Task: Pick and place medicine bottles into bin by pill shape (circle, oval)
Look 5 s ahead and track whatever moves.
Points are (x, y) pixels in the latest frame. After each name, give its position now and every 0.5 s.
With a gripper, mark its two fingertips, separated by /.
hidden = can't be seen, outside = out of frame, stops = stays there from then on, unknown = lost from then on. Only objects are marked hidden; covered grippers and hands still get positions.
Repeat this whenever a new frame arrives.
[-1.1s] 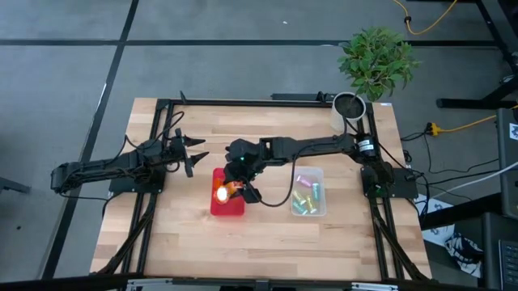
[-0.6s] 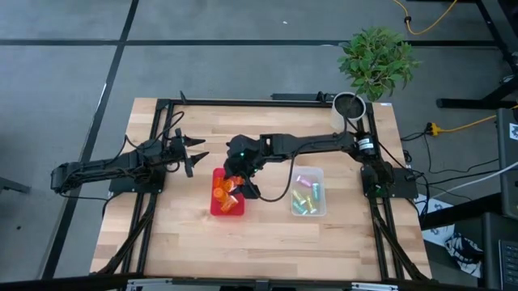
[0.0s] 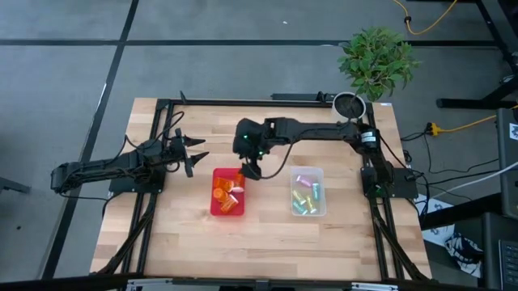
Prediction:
robot's right gripper: (239, 174)/(239, 160) (253, 161)/(254, 146) (284, 153)/(290, 140) (315, 154)/(317, 141) (324, 154)/(327, 140) (323, 155)/(326, 143) (322, 163)/(324, 148) stops

